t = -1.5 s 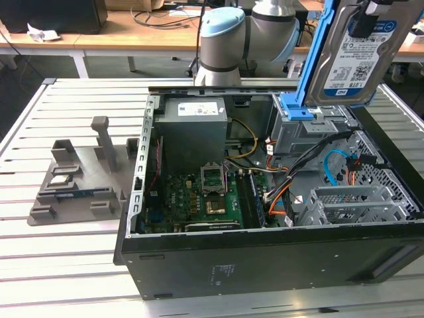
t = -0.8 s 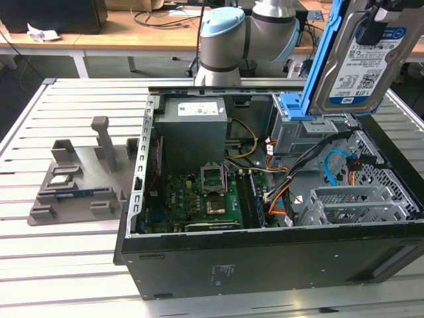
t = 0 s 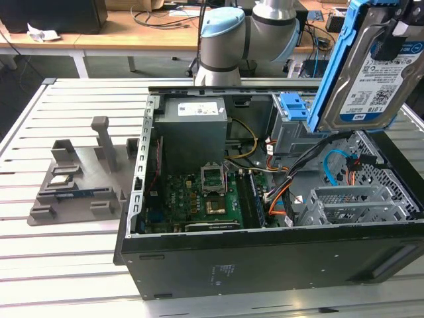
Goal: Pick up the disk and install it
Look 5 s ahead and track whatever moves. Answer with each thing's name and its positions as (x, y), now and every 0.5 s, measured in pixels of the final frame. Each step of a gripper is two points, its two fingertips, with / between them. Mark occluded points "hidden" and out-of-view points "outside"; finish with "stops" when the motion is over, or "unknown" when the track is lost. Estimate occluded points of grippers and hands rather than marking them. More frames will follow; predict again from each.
hard drive in blue caddy: (374, 68) (380, 78) (386, 88) (393, 99) (391, 107) (387, 124) (381, 136) (379, 141) stops
gripper: (368, 47)/(381, 59) (379, 58)/(394, 71) (389, 69)/(406, 83) (399, 79)/(417, 95) (396, 76)/(412, 93) (391, 104)/(404, 121) (386, 114)/(398, 131) (384, 120)/(396, 137) (380, 125)/(393, 142) (379, 122)/(392, 138) (380, 122)/(392, 137)

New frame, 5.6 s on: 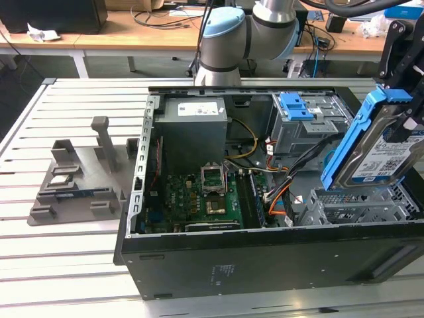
hard drive in blue caddy: (376, 142) (376, 142) (376, 144) (376, 146) (374, 150) (372, 154) (370, 158) (368, 162) (365, 166) (363, 170) (361, 174)
gripper: (381, 123)/(392, 138) (381, 123)/(393, 138) (381, 123)/(393, 138) (380, 126)/(392, 142) (377, 131)/(389, 147) (376, 134)/(387, 149) (374, 137)/(385, 152) (371, 141)/(382, 156) (368, 146)/(378, 161) (364, 152)/(374, 167) (362, 155)/(372, 170)

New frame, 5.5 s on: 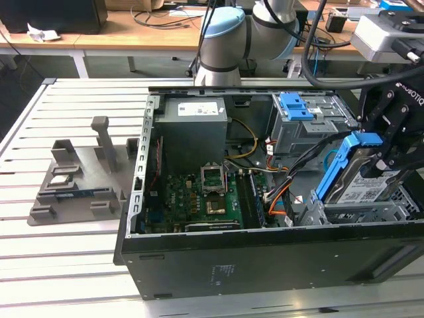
hard drive in blue caddy: (359, 178) (359, 178) (354, 189) (345, 210) stops
gripper: (360, 158)/(369, 173) (359, 159)/(369, 174) (359, 159)/(369, 174) (358, 157)/(370, 176) (363, 166)/(364, 167) (363, 167)/(364, 167) (363, 167)/(364, 167) (364, 167)/(364, 167) (365, 169)/(365, 169) (371, 165)/(372, 165) (372, 159)/(372, 159)

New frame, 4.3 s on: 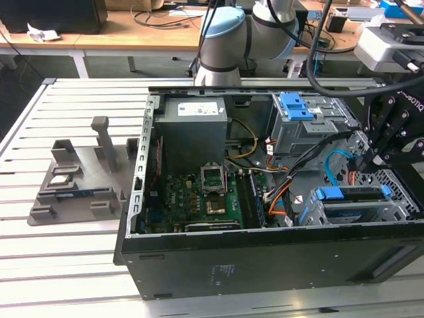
gripper: (368, 168)/(368, 168) (373, 161)/(373, 161) (372, 158)/(372, 159) (371, 157)/(373, 160) (368, 153)/(376, 165) (366, 148)/(375, 161) (363, 150)/(372, 162) (363, 152)/(372, 164) (365, 154)/(373, 166) (365, 154)/(373, 166) (368, 159)/(370, 162)

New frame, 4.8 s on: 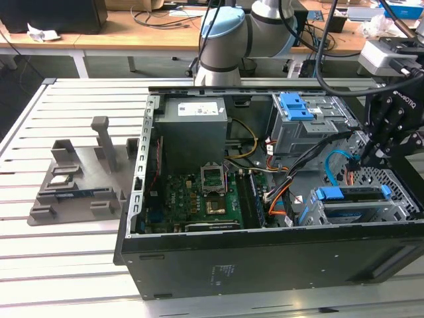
black SATA power connector: (368, 162) (368, 162) (367, 163) (369, 172) (371, 180) (372, 186) (370, 188) (368, 187) stops
gripper: (367, 157)/(371, 163) (368, 159)/(370, 162) (367, 160)/(369, 163) (366, 165)/(368, 168) (374, 180)/(377, 184) (373, 182)/(375, 186) (370, 183)/(373, 187) (368, 183)/(370, 187) stops

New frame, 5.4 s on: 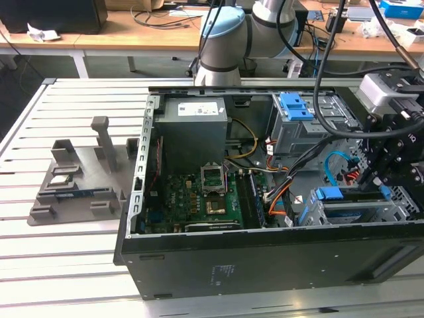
gripper: (365, 184)/(367, 188) (365, 184)/(367, 188) (365, 178)/(372, 189) (370, 170)/(375, 177) (378, 165)/(378, 165) (378, 165)/(378, 165) (378, 165)/(378, 165) (374, 160)/(381, 170) (358, 153)/(367, 166) (351, 156)/(360, 170) (350, 158)/(360, 172)

